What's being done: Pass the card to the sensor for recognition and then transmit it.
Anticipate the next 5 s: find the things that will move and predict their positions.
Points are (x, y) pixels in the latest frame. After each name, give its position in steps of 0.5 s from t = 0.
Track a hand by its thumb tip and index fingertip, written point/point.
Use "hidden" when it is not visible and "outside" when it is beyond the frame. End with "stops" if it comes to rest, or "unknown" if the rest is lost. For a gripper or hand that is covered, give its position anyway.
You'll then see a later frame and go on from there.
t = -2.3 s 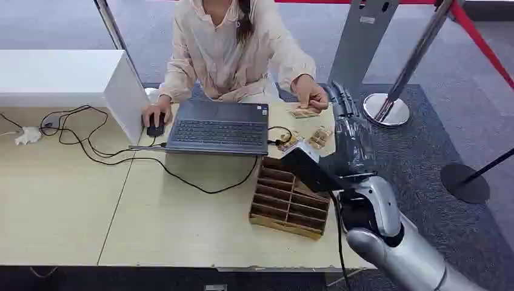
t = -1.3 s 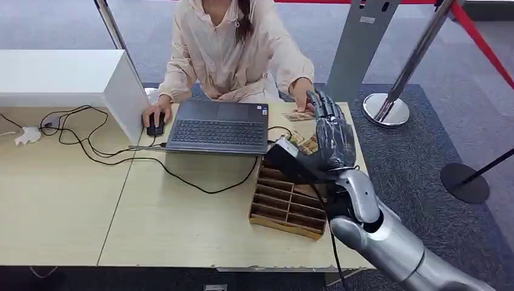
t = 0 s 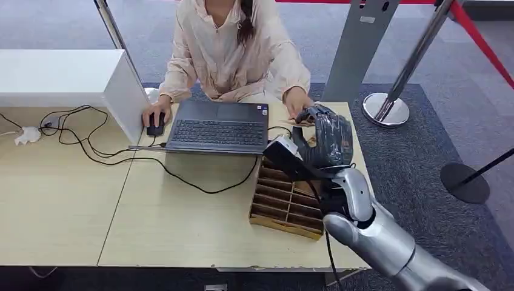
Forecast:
yellow patterned card: (304, 124) (304, 126) (316, 131) (369, 164) (370, 179) (370, 193) (365, 204) (366, 203) (377, 142) (347, 85) (315, 73)
robot hand: (296, 129)/(296, 120) (300, 129)/(300, 123) (317, 135)/(319, 129) (369, 167)/(373, 161) (371, 183)/(375, 177) (370, 197)/(374, 191) (364, 207)/(367, 200) (365, 206)/(368, 199) (377, 146)/(381, 140) (344, 89)/(347, 81) (309, 76)/(312, 68)
human hand on the right: (294, 117)/(302, 121) (284, 117)/(279, 121) (255, 91)/(258, 97) (244, 92)/(246, 99) (244, 94)/(245, 101) (243, 96)/(244, 102) (241, 97)/(242, 103) (240, 96)/(240, 102) (240, 96)/(241, 102) (275, 81)/(275, 87) (301, 72)/(303, 78)

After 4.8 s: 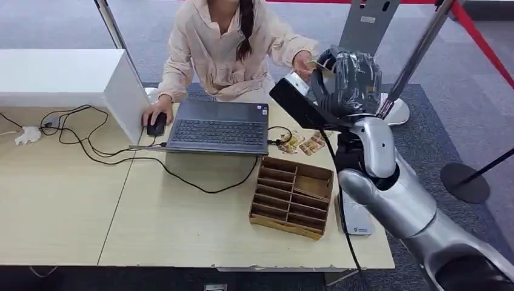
yellow patterned card: (322, 68) (304, 82) (306, 101) hidden (304, 132) stops
robot hand: (316, 71)/(320, 63) (298, 85)/(302, 77) (286, 107)/(297, 64) (285, 138)/(305, 81) (292, 176)/(316, 118) (296, 193)/(316, 135) (302, 196)/(323, 146) (307, 197)/(325, 154) (310, 196)/(321, 168) (313, 193)/(317, 183) (313, 195)/(316, 186)
human hand on the right: (310, 65)/(309, 72) (289, 82)/(294, 87) (297, 95)/(304, 99) (300, 109)/(308, 116) (293, 132)/(304, 142) (266, 92)/(271, 98) (234, 100)/(239, 104) stops

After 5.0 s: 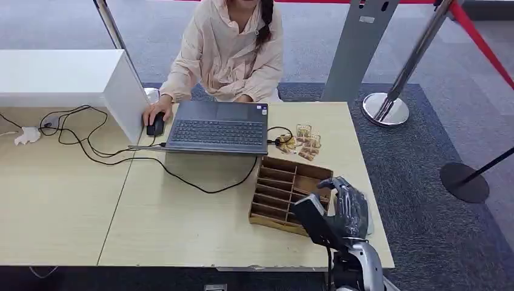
robot hand: (313, 195)/(316, 186) (313, 199)/(319, 187) (311, 202)/(318, 187) (307, 206)/(314, 188) (302, 210)/(307, 190) (297, 213)/(303, 193) (292, 220)/(299, 193) (286, 226)/(295, 194) (284, 226)/(293, 191) (286, 221)/(294, 189) (289, 219)/(297, 189)

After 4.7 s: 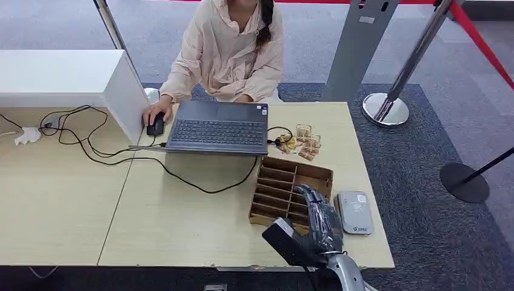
robot hand: (287, 219)/(295, 189) (290, 219)/(299, 188) (293, 220)/(303, 188) (295, 219)/(306, 187) (294, 218)/(305, 186) (294, 215)/(303, 184) (295, 216)/(303, 186) (296, 217)/(302, 188) (300, 218)/(306, 190) (309, 218)/(316, 191) (317, 213)/(321, 196)

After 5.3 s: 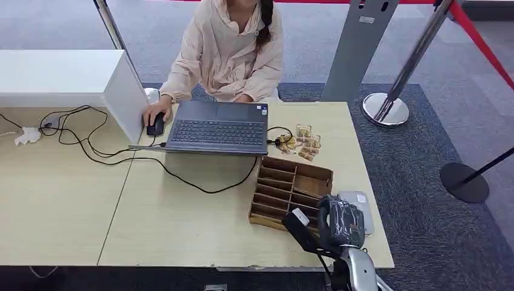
robot hand: (322, 209)/(319, 203) (319, 211)/(319, 201) (311, 219)/(322, 190) (311, 218)/(328, 180) (314, 212)/(324, 186) (312, 210)/(319, 186) (310, 210)/(316, 187) (307, 210)/(313, 188) (304, 209)/(309, 189) (302, 209)/(306, 190) (300, 208)/(303, 191)

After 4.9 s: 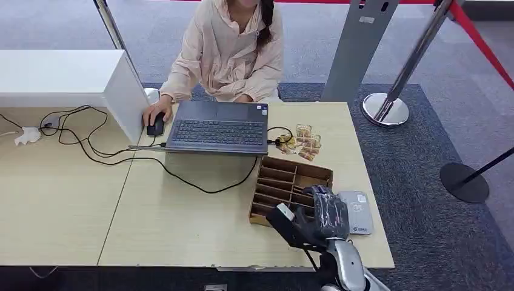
yellow patterned card: (310, 193) (310, 194) (310, 195) (309, 207) (312, 207) (312, 206) (312, 203) (313, 192) stops
robot hand: (300, 208)/(304, 191) (300, 209)/(302, 195) (300, 211)/(301, 199) (303, 210)/(304, 203) (304, 209)/(305, 202) (304, 208)/(305, 201) (305, 204)/(307, 197) (308, 192)/(311, 183) (310, 185)/(315, 170) (308, 183)/(312, 162) (304, 189)/(307, 169)
human hand on the right: (234, 100)/(239, 104) (234, 100)/(239, 104) (234, 100)/(239, 104) (234, 100)/(239, 104) (234, 100)/(239, 104) (234, 100)/(239, 104) (234, 100)/(239, 104) (238, 95)/(241, 99) (251, 79)/(249, 84) (251, 101)/(255, 105) (251, 101)/(255, 105)

